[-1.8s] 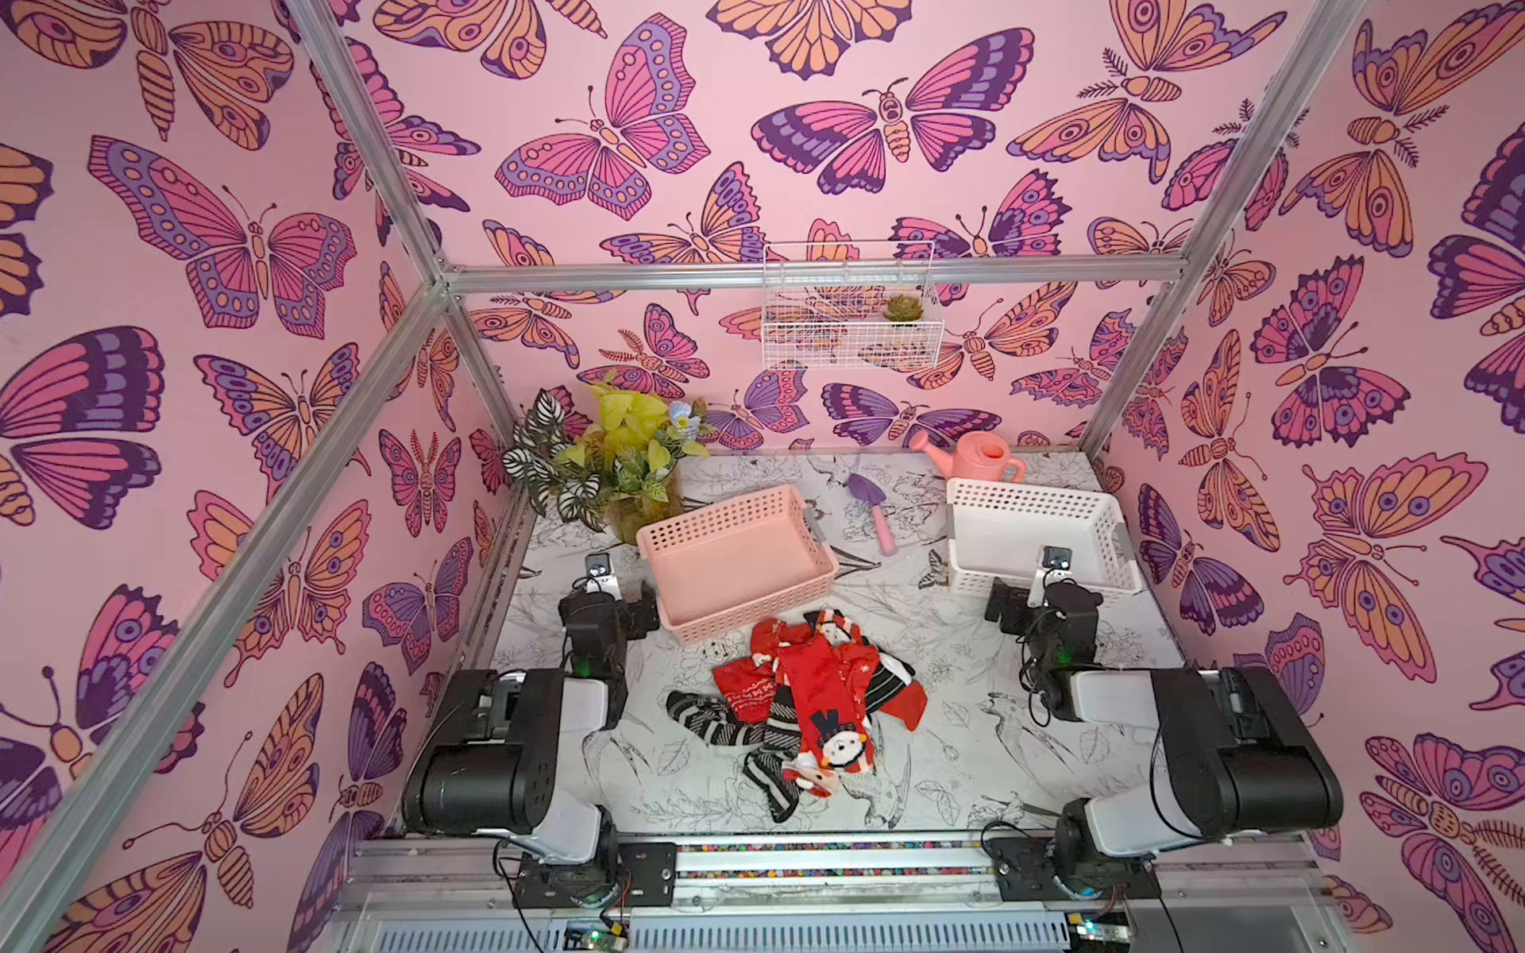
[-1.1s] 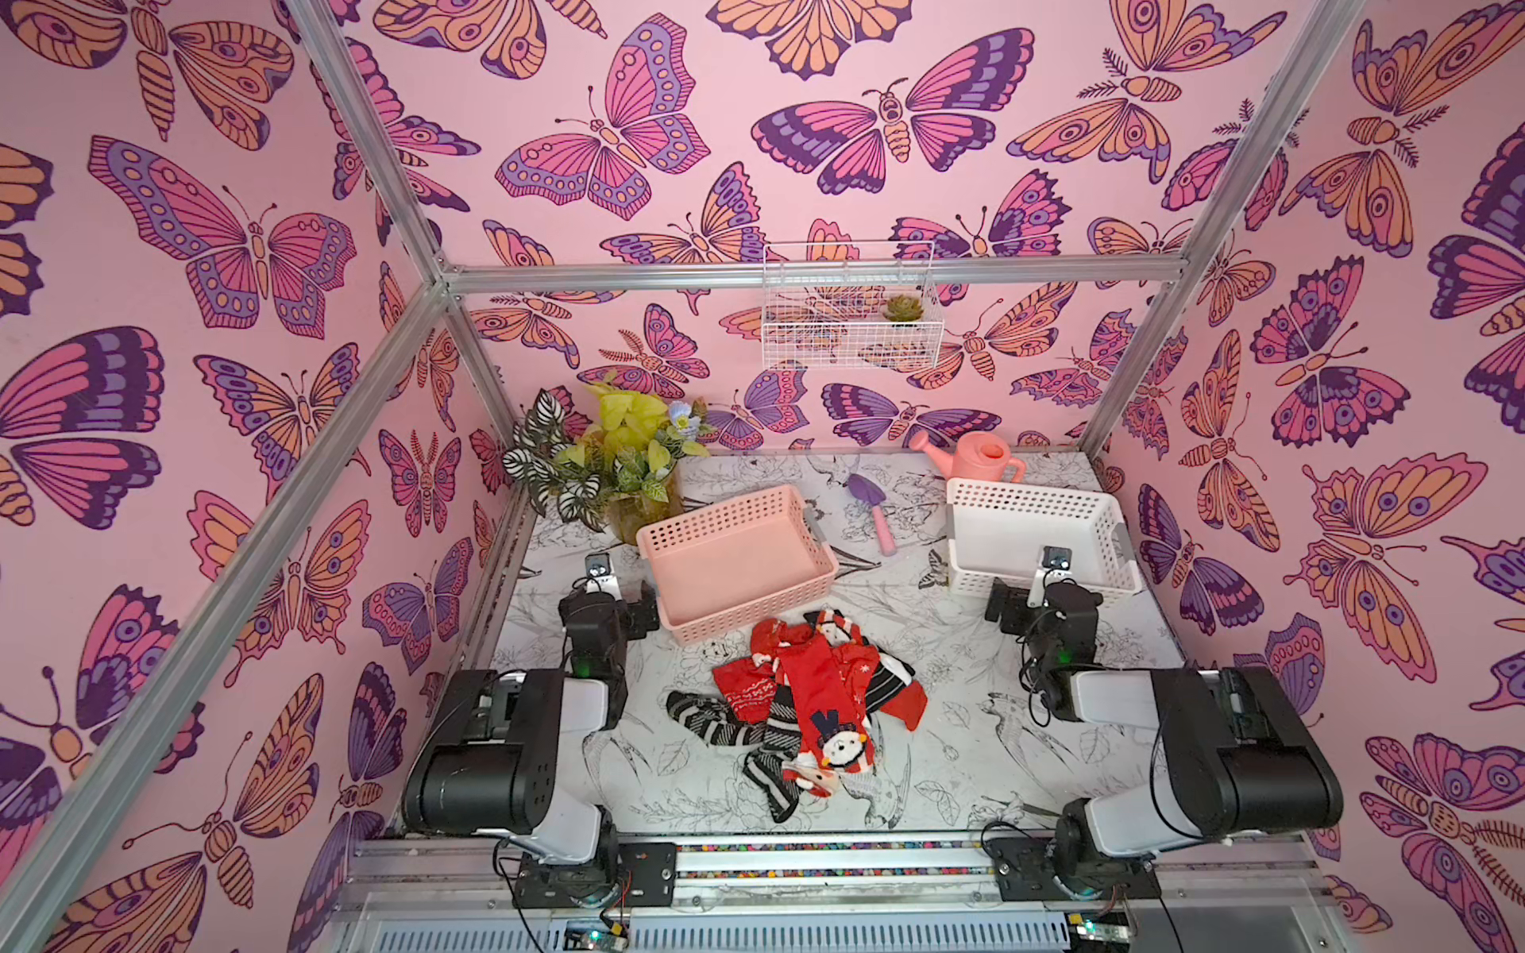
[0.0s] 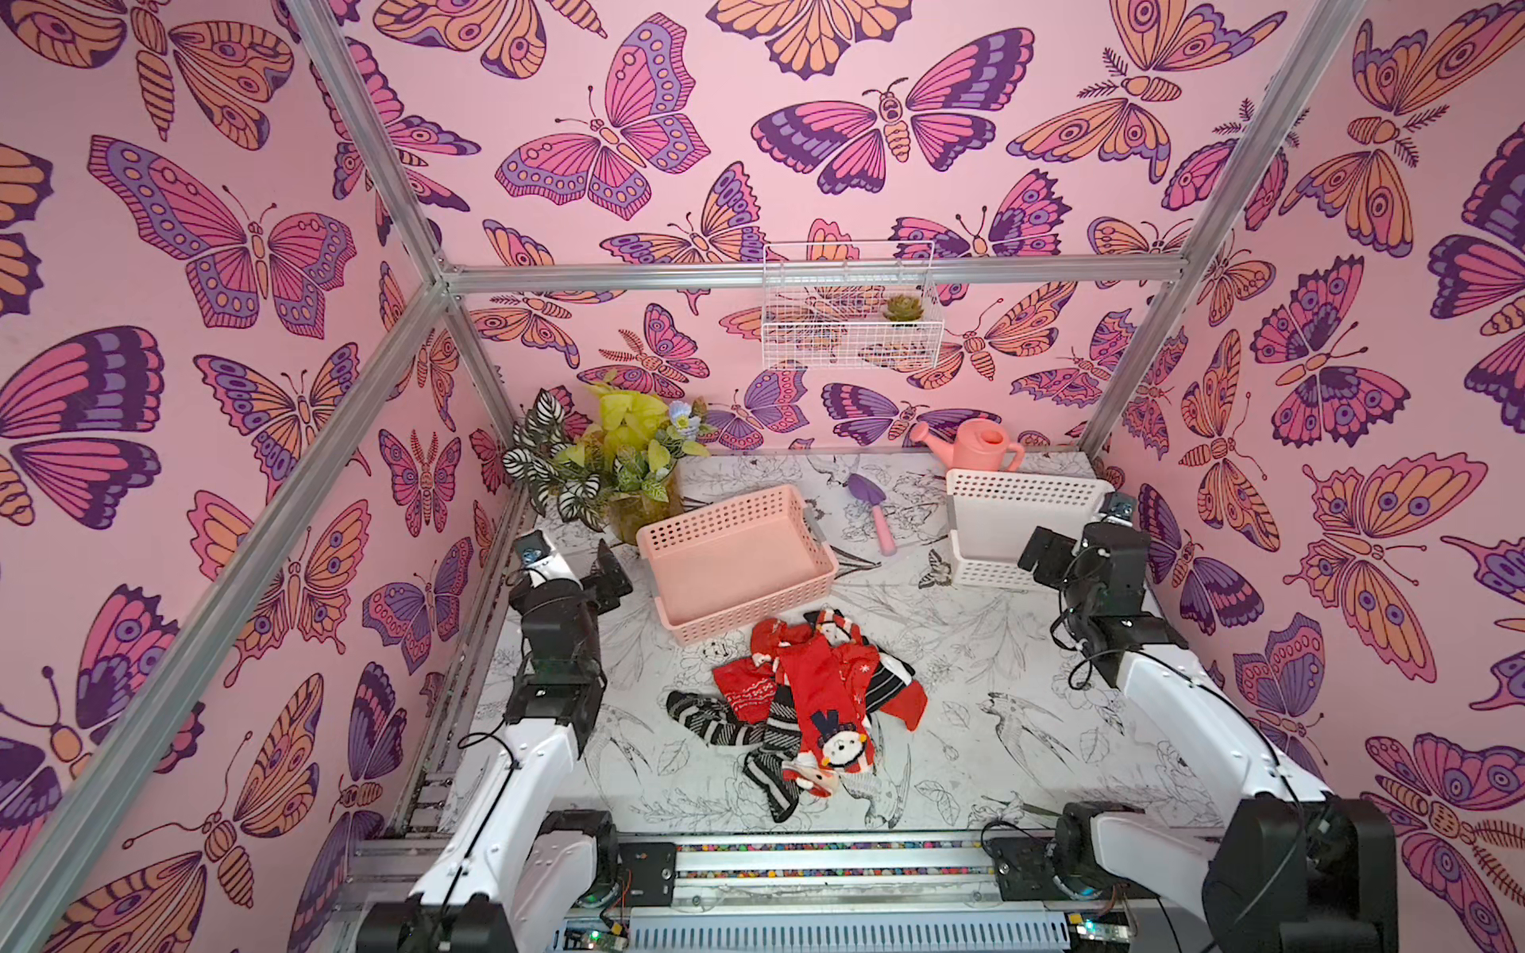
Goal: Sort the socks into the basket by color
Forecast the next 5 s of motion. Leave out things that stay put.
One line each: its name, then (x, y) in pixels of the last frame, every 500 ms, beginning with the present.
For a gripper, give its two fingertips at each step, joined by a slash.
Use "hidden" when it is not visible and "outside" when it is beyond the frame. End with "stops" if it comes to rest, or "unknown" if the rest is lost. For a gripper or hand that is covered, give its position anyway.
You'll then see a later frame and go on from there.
white plastic basket: (1037, 529) (1037, 529) (1037, 529) (1037, 529) (1037, 529) (1037, 529) (1037, 530) (1039, 531) (1039, 533) (1035, 538) (1010, 558)
robot's left gripper: (539, 570)/(600, 544) (580, 572)/(636, 545) (628, 600)/(684, 577) (631, 630)/(684, 610) (634, 630)/(679, 616) (655, 607)/(670, 603) (644, 589)/(651, 587) (619, 588)/(648, 581) (622, 569)/(649, 561) (637, 573)/(662, 565) (642, 568)/(667, 562)
robot's right gripper: (1037, 535)/(1095, 556) (1012, 539)/(1070, 557) (965, 557)/(1015, 562) (963, 558)/(1012, 562) (961, 559)/(1010, 563) (958, 561)/(1007, 565) (951, 564)/(998, 567) (943, 538)/(978, 538) (945, 538)/(966, 537) (951, 554)/(955, 554) (936, 591)/(940, 590)

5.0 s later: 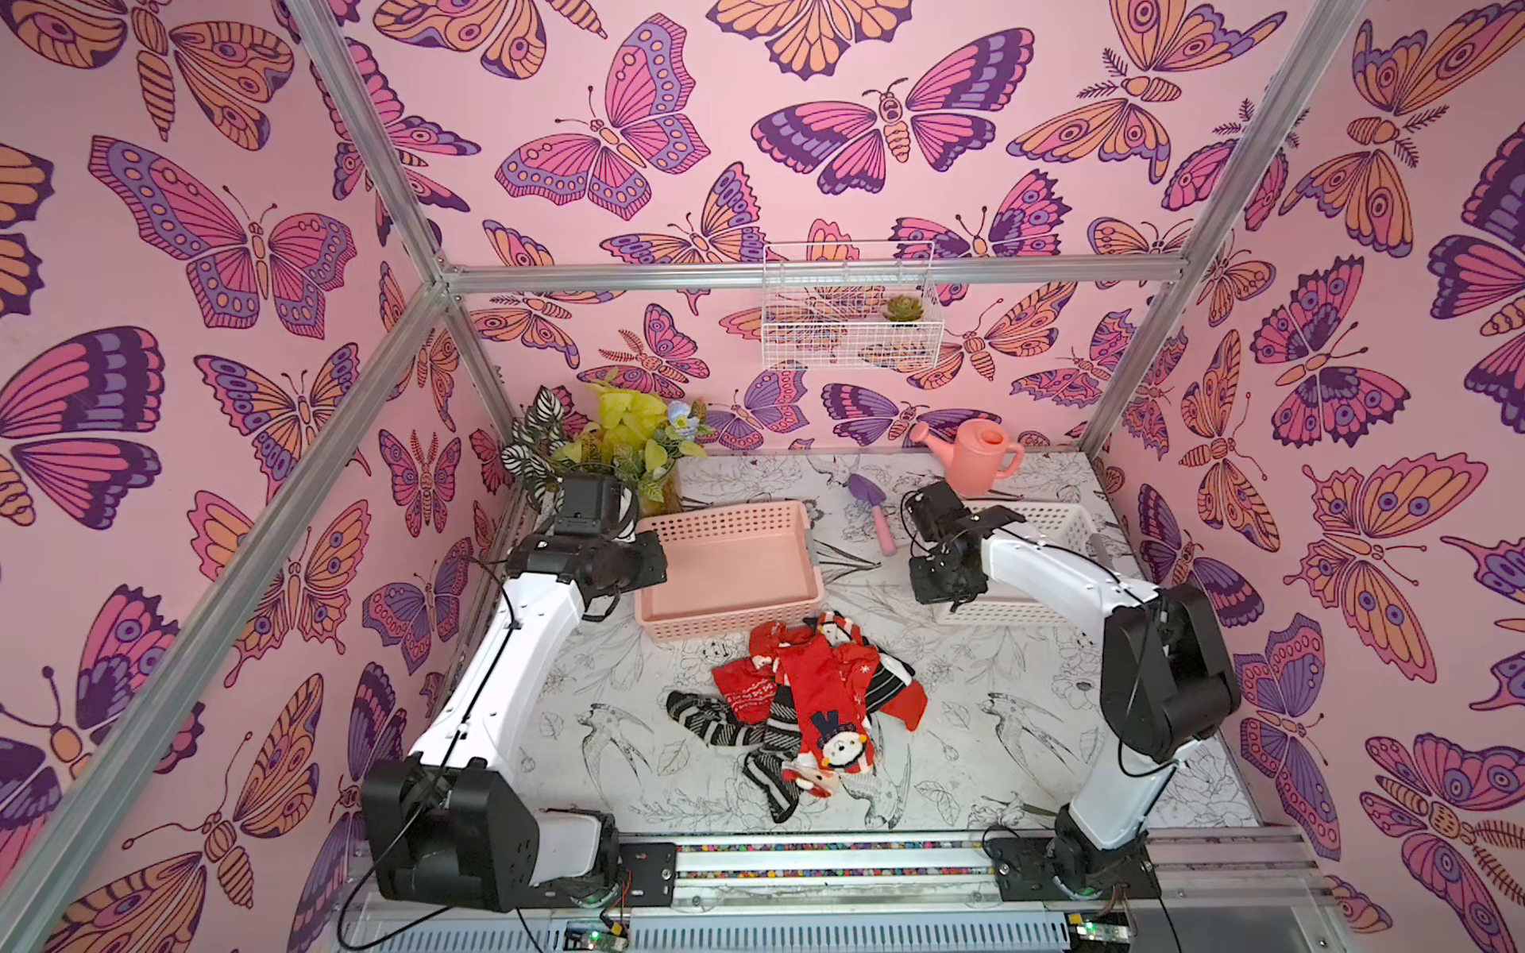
red penguin sock: (827, 705) (827, 705) (827, 705) (827, 705) (827, 705) (827, 705) (827, 697) (827, 685) (835, 655) (881, 605) (943, 552)
robot's right gripper: (934, 593)/(937, 592) (916, 594)/(927, 592) (867, 628)/(878, 623) (835, 685)/(848, 678) (824, 693)/(840, 685) (830, 689)/(833, 687) (830, 685)/(830, 685) (824, 660)/(824, 660) (840, 636)/(840, 636) (881, 586)/(881, 586) (965, 524)/(965, 524)

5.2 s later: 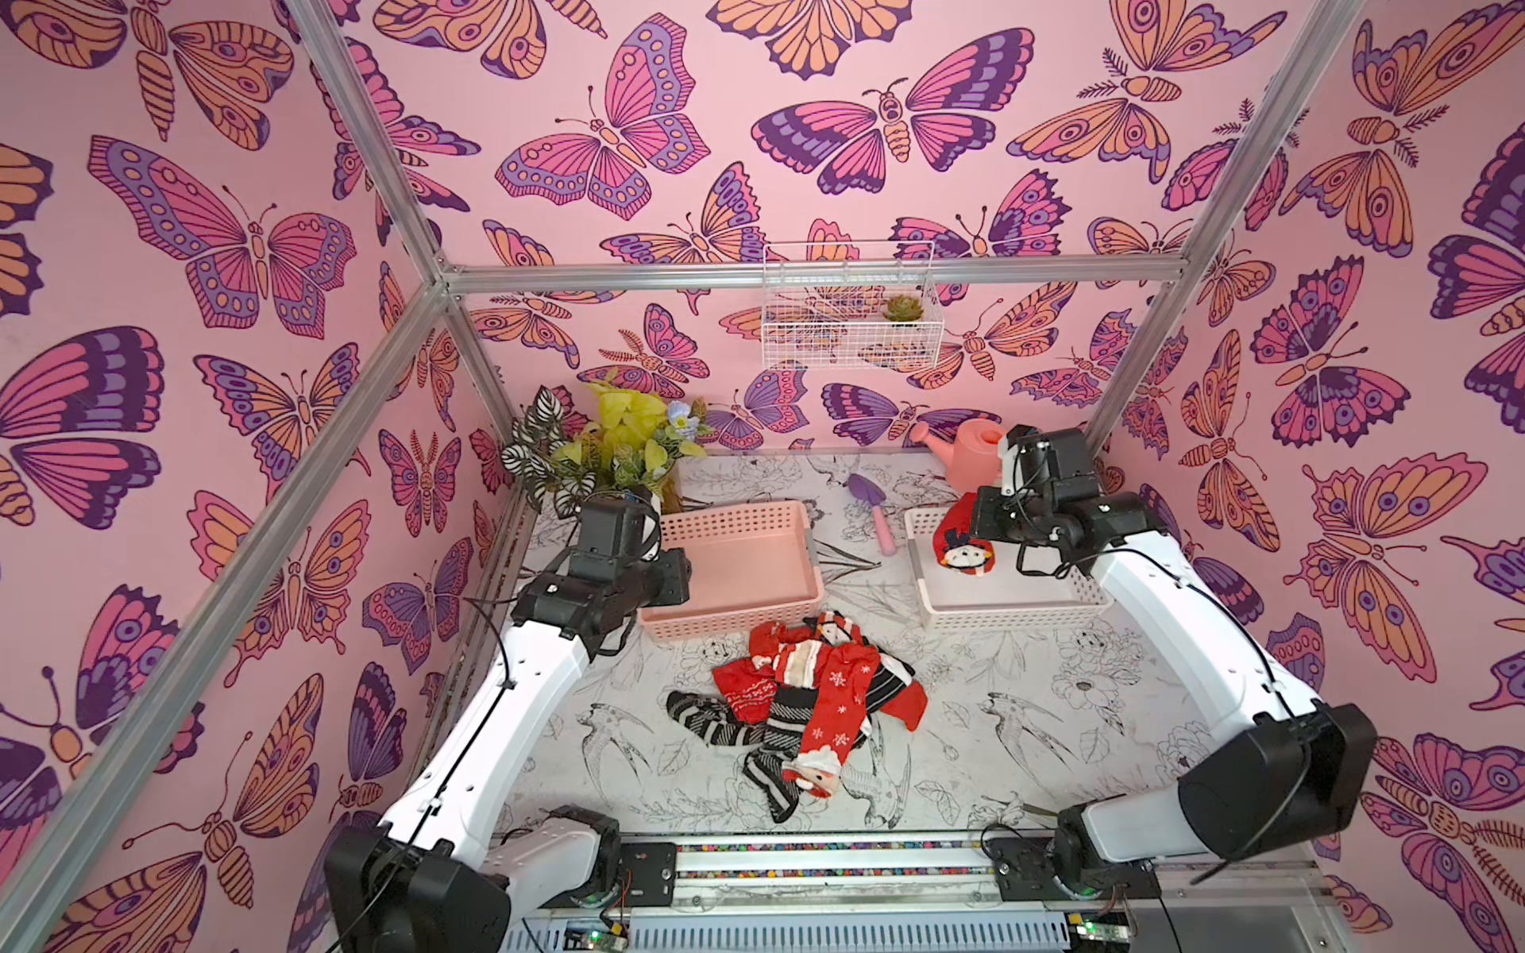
red penguin sock: (963, 534) (957, 540) (950, 548) (950, 560) (958, 566) (966, 571) (973, 573) (981, 577) (988, 582) stops
robot's right gripper: (976, 513)/(976, 513) (973, 511)/(973, 511) (962, 524)/(962, 524) (970, 536)/(970, 536) (982, 545)/(982, 545) (991, 550)/(992, 550) (994, 545)/(1000, 549) (998, 557)/(1009, 563) (1010, 569)/(1022, 574) (1005, 557)/(1017, 562) (958, 564)/(970, 566)

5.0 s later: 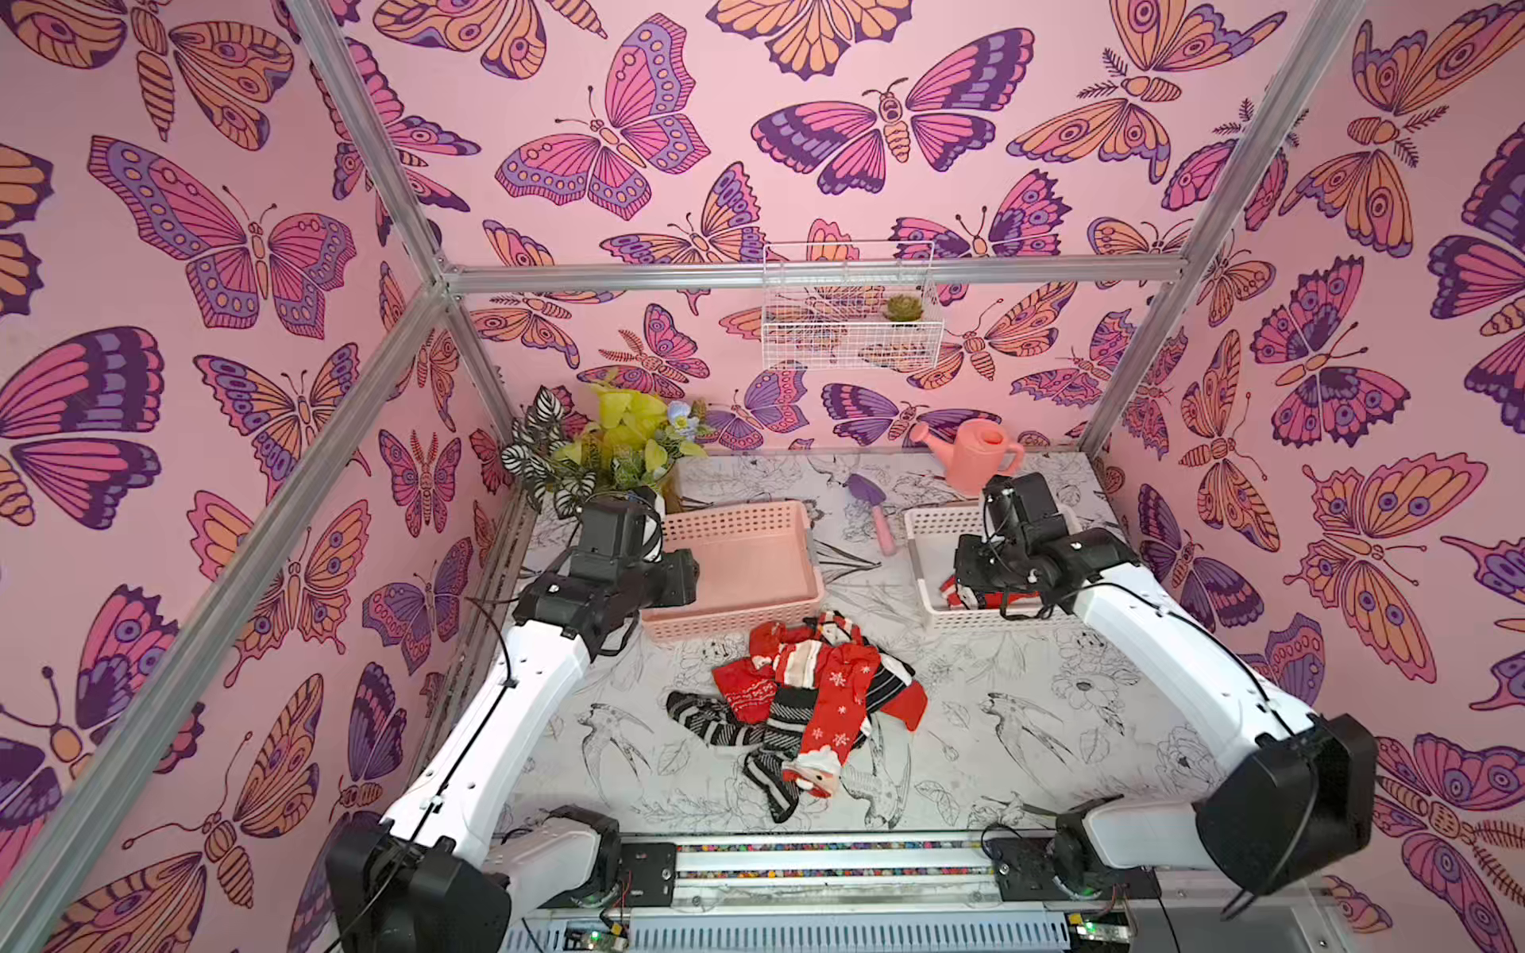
red snowflake Santa sock: (829, 720) (829, 720) (829, 720) (829, 720) (829, 720) (829, 720) (829, 718) (830, 713) (842, 687) (854, 658) (908, 563)
robot's right gripper: (958, 564)/(970, 566) (924, 601)/(936, 600) (890, 649)/(901, 647) (861, 665)/(873, 663) (856, 682)/(873, 679) (855, 688)/(870, 686) (854, 680)/(855, 680) (852, 670)/(852, 670) (851, 644)/(851, 644) (865, 618)/(865, 618) (925, 540)/(925, 540)

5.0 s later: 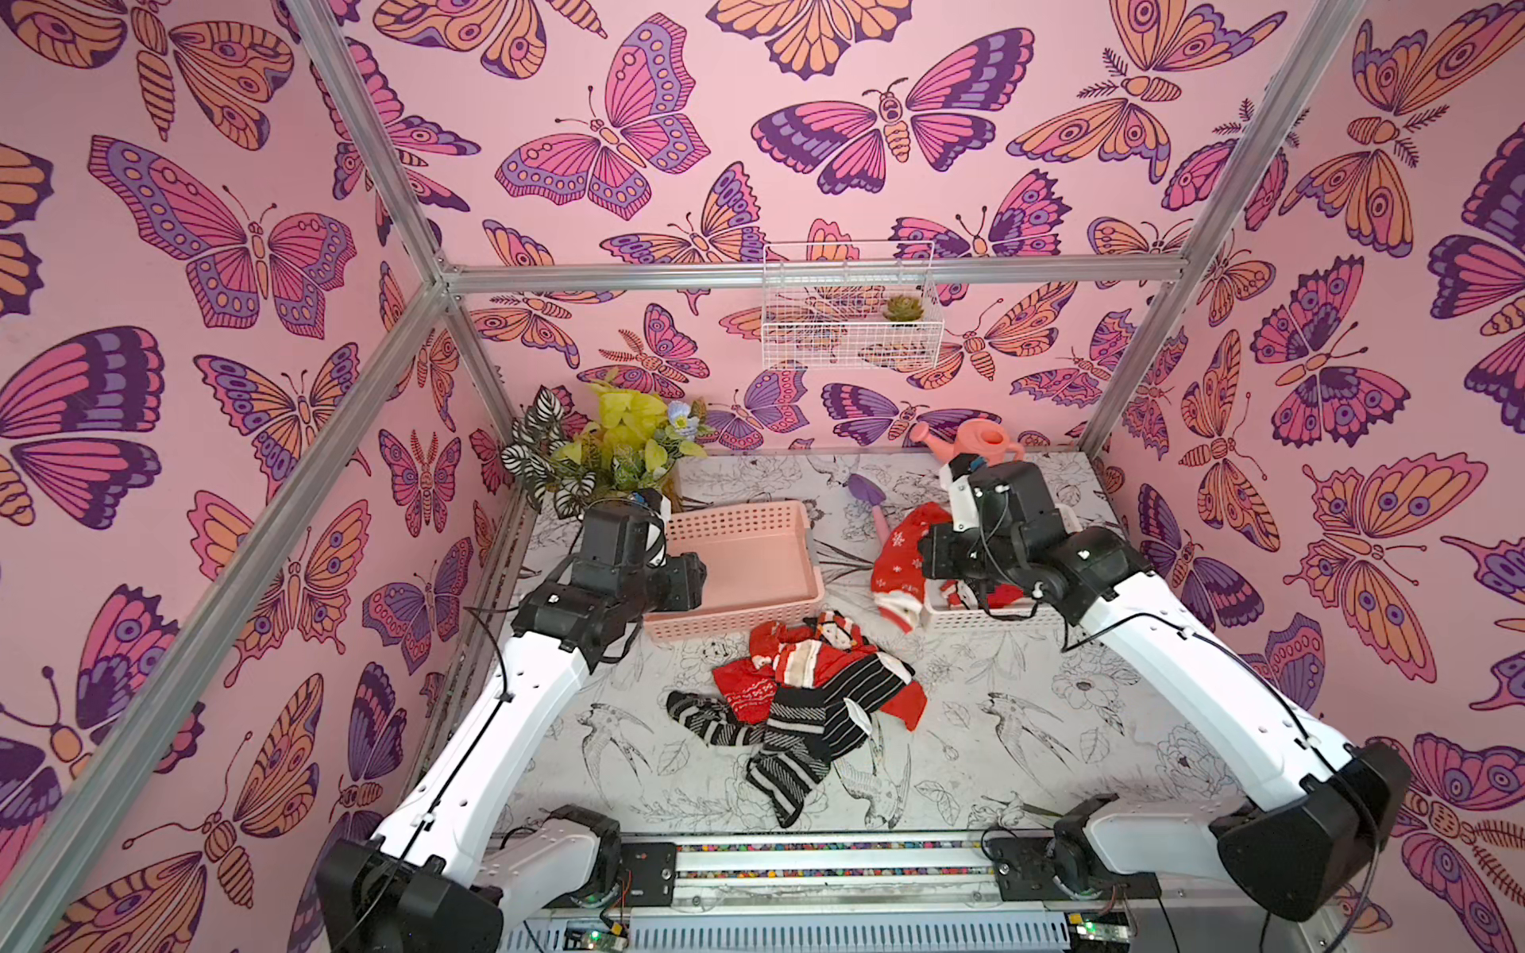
red snowflake Santa sock: (906, 565) (943, 543) (959, 547) (969, 558) (980, 570) (987, 577) stops
robot's left gripper: (669, 573)/(706, 571) (669, 573)/(706, 571) (669, 573)/(706, 571) (669, 573)/(706, 571) (669, 573)/(706, 571) (669, 573)/(706, 571) (669, 574)/(708, 572) (670, 574)/(709, 573) (668, 574)/(712, 573) (702, 585)/(765, 595) (760, 683)/(813, 712)
robot's right gripper: (920, 545)/(920, 545) (959, 504)/(959, 504) (981, 514)/(981, 514) (1001, 529)/(1001, 529) (1017, 539)/(1017, 539) (1024, 550)/(1024, 550) (1022, 554)/(1023, 554) (1024, 551)/(1030, 555) (1028, 549)/(1035, 554) (996, 561)/(1004, 565) (993, 564)/(1000, 567)

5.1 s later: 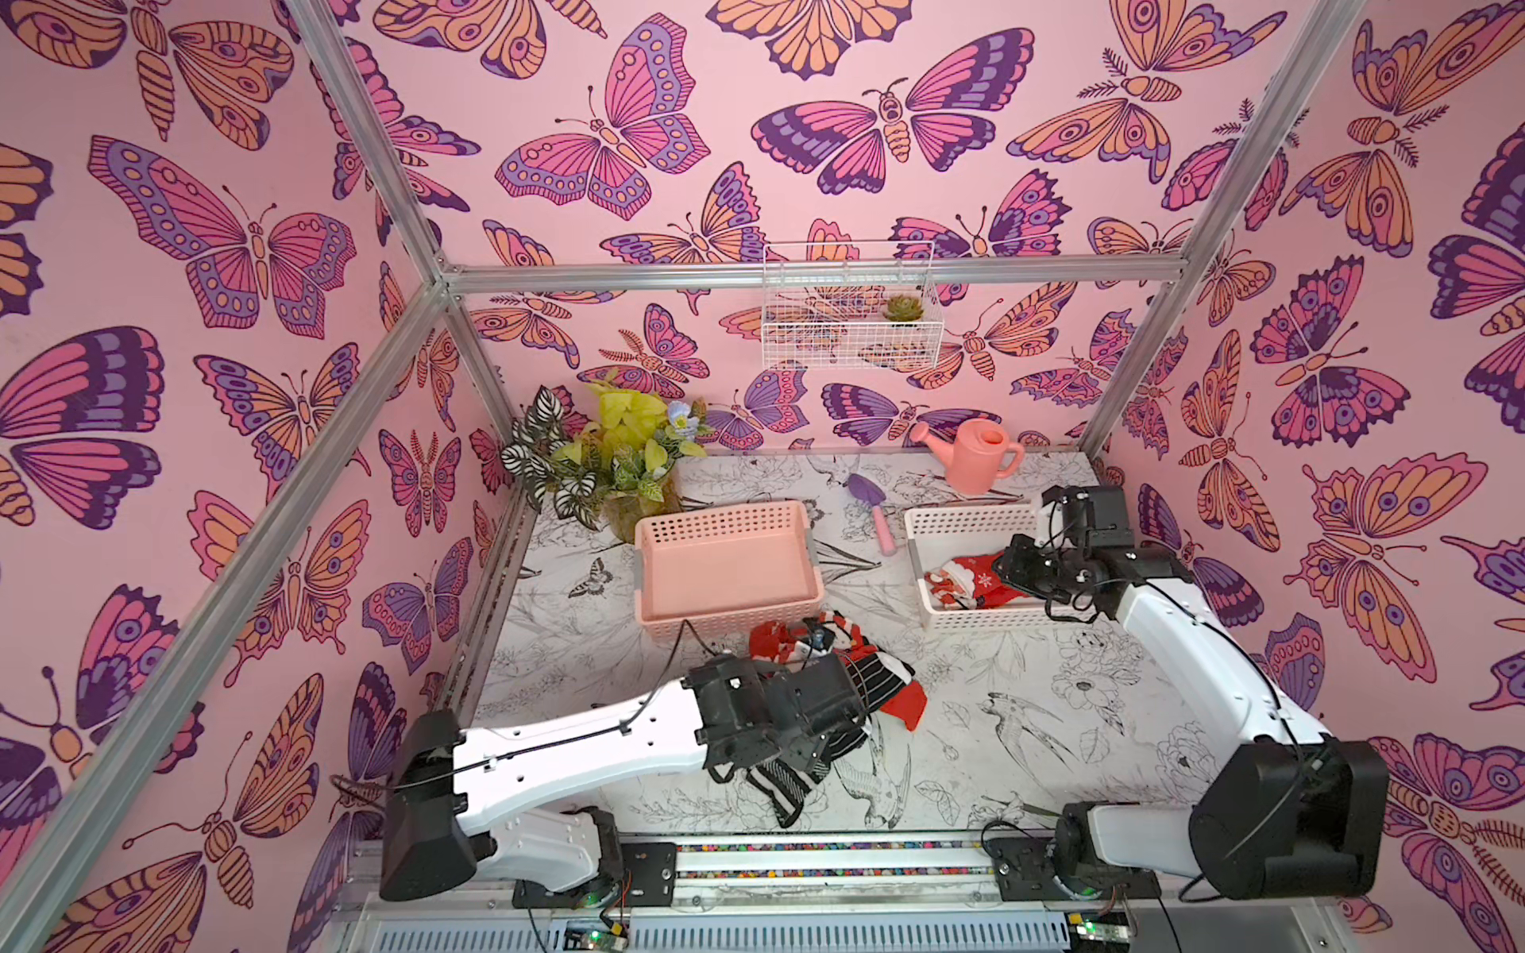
black and grey striped sock: (786, 758) (786, 758) (786, 758) (786, 758) (787, 758) (790, 757) (795, 746) (799, 708) (790, 650) (782, 592) (777, 558)
robot's left gripper: (766, 701)/(813, 729) (769, 736)/(808, 757) (776, 750)/(812, 770) (779, 749)/(813, 767) (784, 746)/(809, 759) (797, 750)/(798, 751) (806, 737)/(807, 738) (807, 695)/(809, 696) (797, 623)/(798, 623) (780, 569)/(781, 569) (770, 539)/(771, 539)

